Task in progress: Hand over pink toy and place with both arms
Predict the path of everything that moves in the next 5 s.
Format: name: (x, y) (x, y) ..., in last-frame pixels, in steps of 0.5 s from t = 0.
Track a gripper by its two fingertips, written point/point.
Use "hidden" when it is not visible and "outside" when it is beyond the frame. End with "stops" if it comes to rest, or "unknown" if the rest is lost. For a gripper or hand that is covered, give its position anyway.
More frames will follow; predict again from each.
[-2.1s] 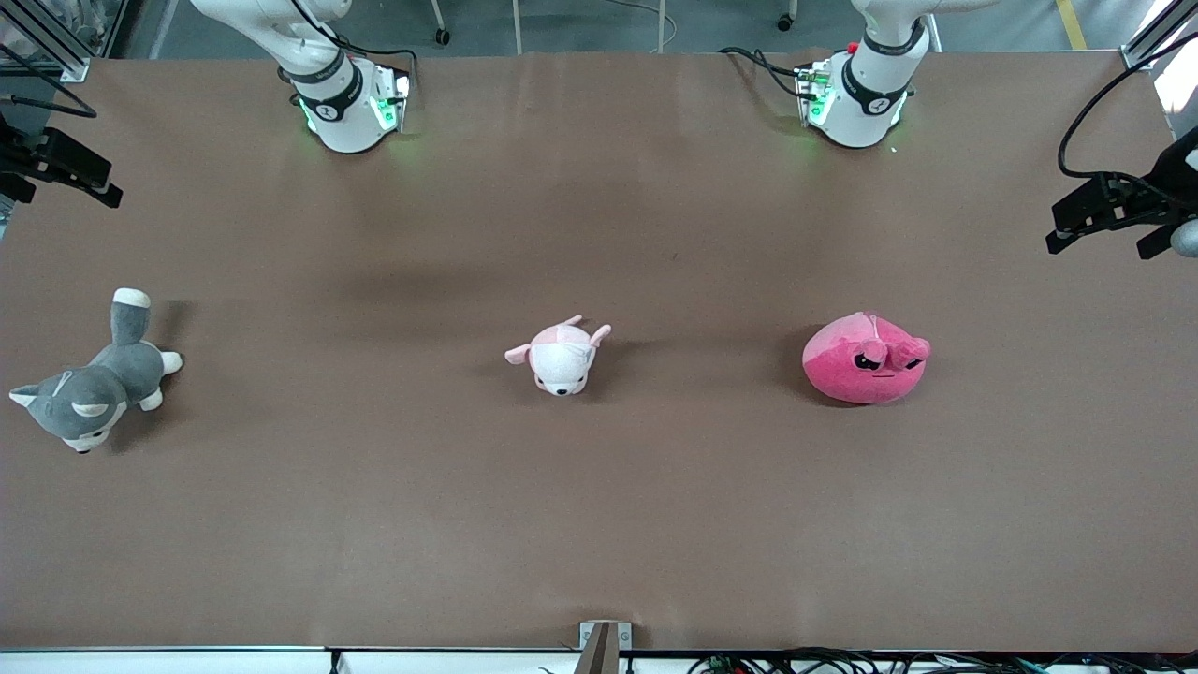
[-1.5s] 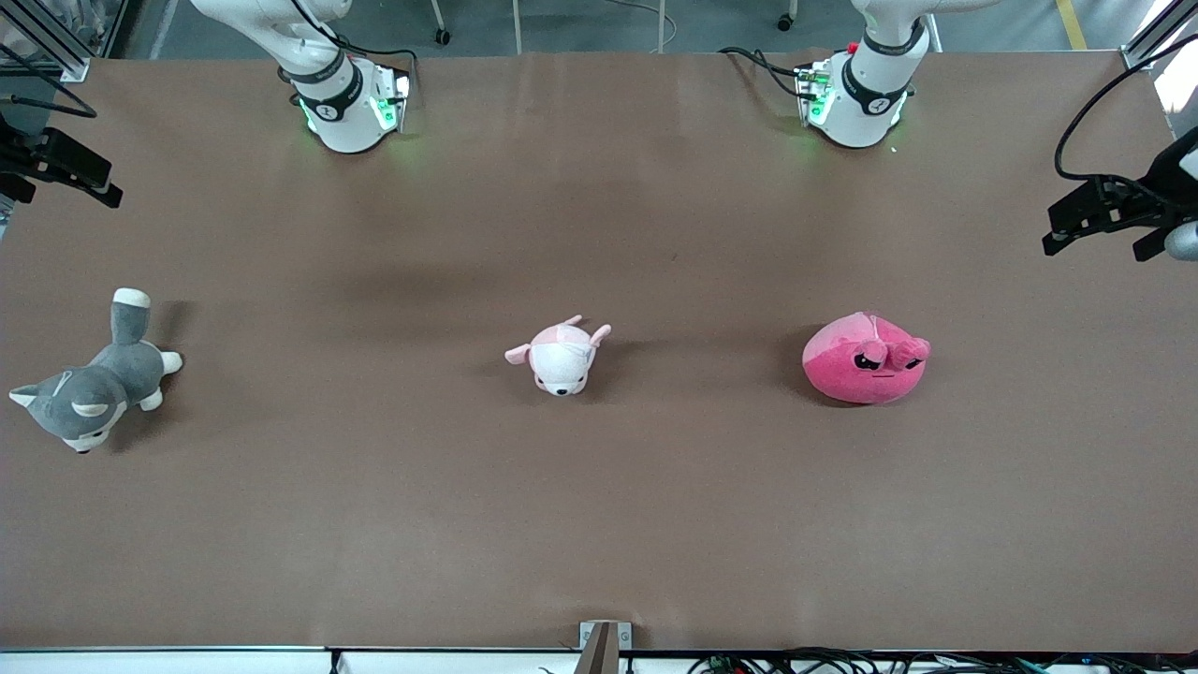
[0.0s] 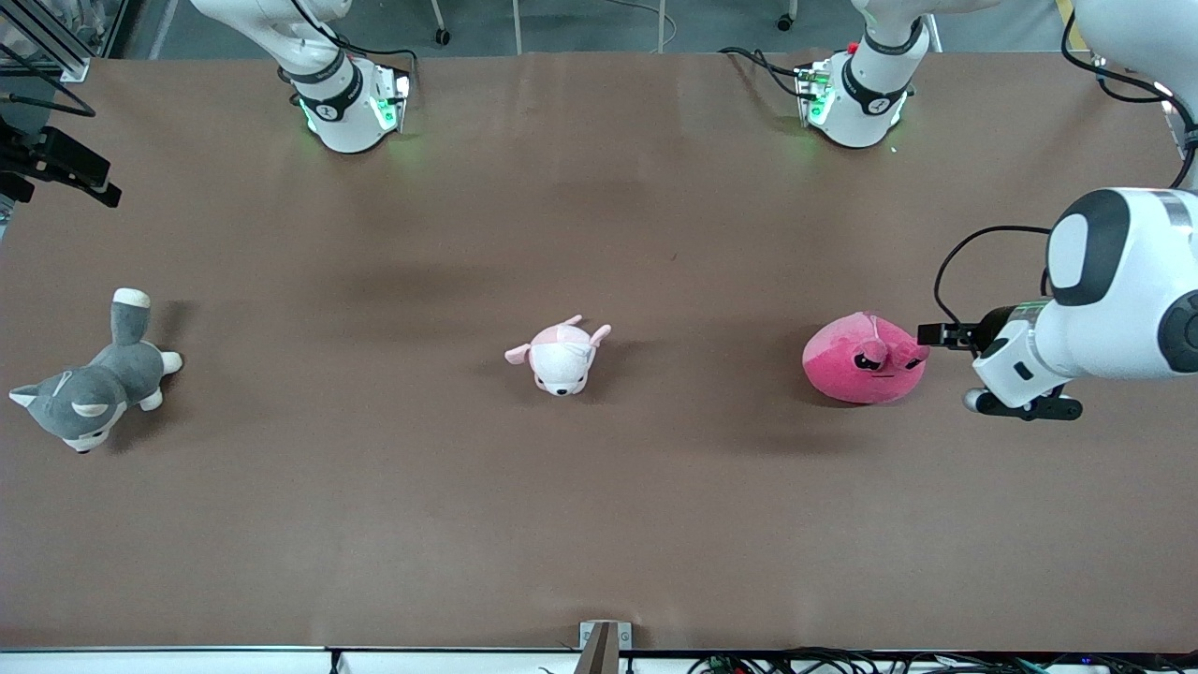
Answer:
round bright pink plush toy: (865, 359) (865, 359) (864, 359) (859, 359) (780, 323) (698, 285) (614, 239) (544, 227) stops
robot's left gripper: (921, 338)/(974, 342) (893, 347)/(943, 348) (891, 356)/(931, 356) (893, 355)/(901, 355) (862, 338)/(871, 338) (737, 268)/(746, 267) (616, 192)/(625, 191) (548, 182)/(557, 181) stops
robot's right gripper: (34, 195)/(115, 199) (36, 193)/(117, 197) (36, 193)/(117, 197) (35, 193)/(117, 197) (35, 193)/(116, 197) (10, 206)/(90, 214) (29, 256)/(102, 267) (77, 277)/(142, 293) (211, 264)/(262, 298) (366, 222)/(412, 265) (454, 183)/(497, 227)

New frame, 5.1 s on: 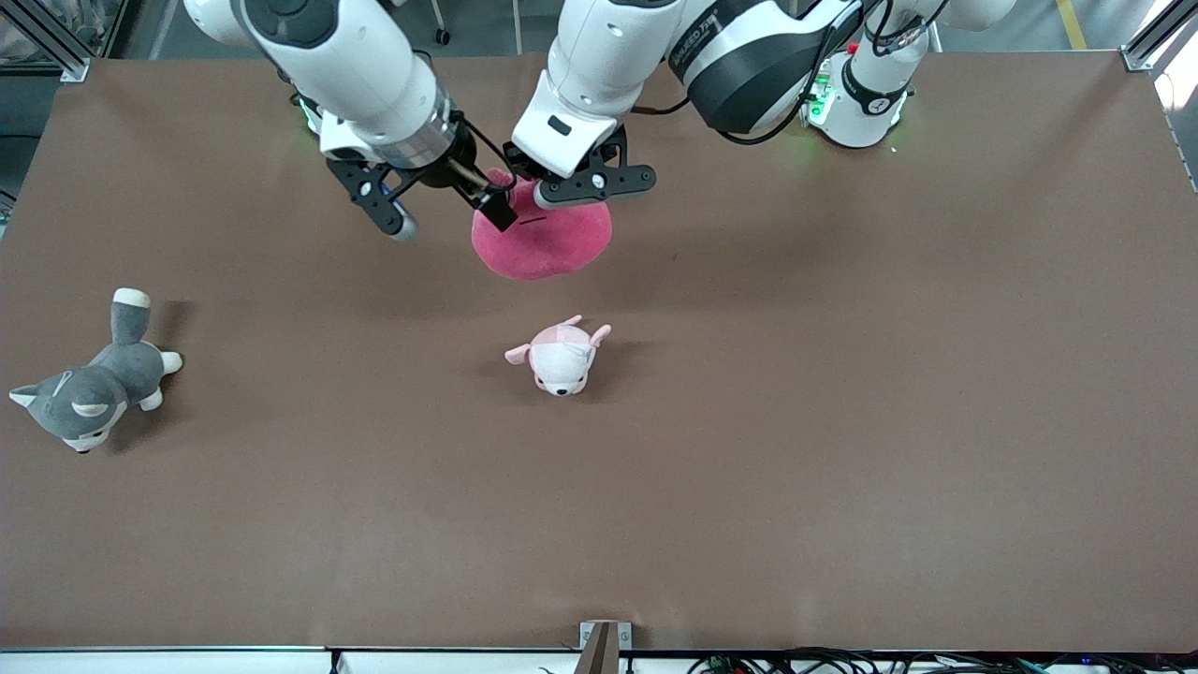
round bright pink plush toy: (541, 228) (543, 228) (544, 228) (513, 241) (473, 257) (426, 277) (347, 318) (330, 337) (326, 352) stops
robot's left gripper: (539, 183)/(548, 182) (540, 184)/(549, 183) (540, 184)/(549, 183) (540, 185)/(549, 184) (526, 183)/(561, 179) (554, 130)/(627, 124) (756, 111)/(837, 111) (896, 134)/(978, 143) (951, 220)/(1027, 229) (961, 235)/(1036, 245) (980, 234)/(1058, 244)
robot's right gripper: (465, 177)/(508, 221) (477, 180)/(515, 219) (495, 187)/(514, 207) (499, 195)/(506, 201) (488, 200)/(495, 206) (373, 248)/(380, 253) (297, 295)/(304, 299) (289, 317)/(295, 320) (263, 325)/(296, 334) (144, 332)/(205, 329) (70, 287)/(142, 289)

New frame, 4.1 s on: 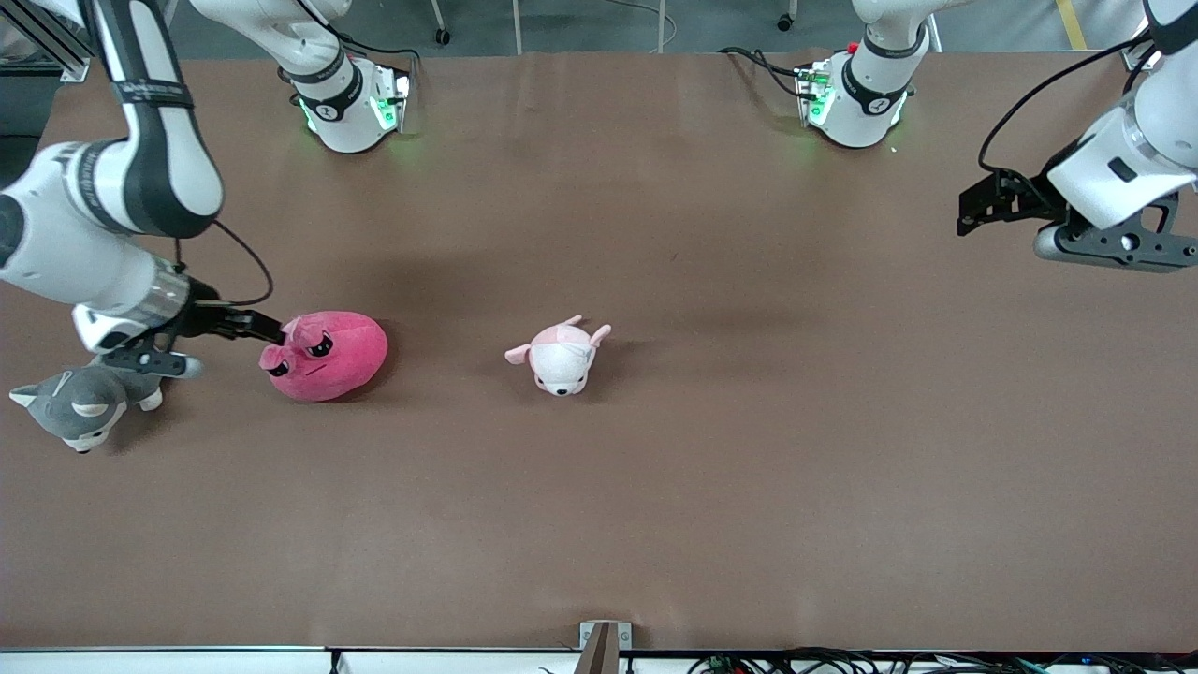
robot's left gripper: (961, 230)/(1036, 239) (965, 235)/(1040, 245) (988, 233)/(1068, 243) (996, 235)/(1078, 245) (1004, 237)/(1086, 245) (1002, 237)/(1084, 246) (999, 237)/(1081, 246) (1006, 237)/(1089, 245) stops
robot's right gripper: (234, 335)/(278, 340) (126, 319)/(189, 316) (60, 284)/(134, 286) (76, 292)/(150, 292) (97, 288)/(166, 288) (92, 262)/(163, 260) (86, 234)/(159, 233) (70, 198)/(144, 198) stops

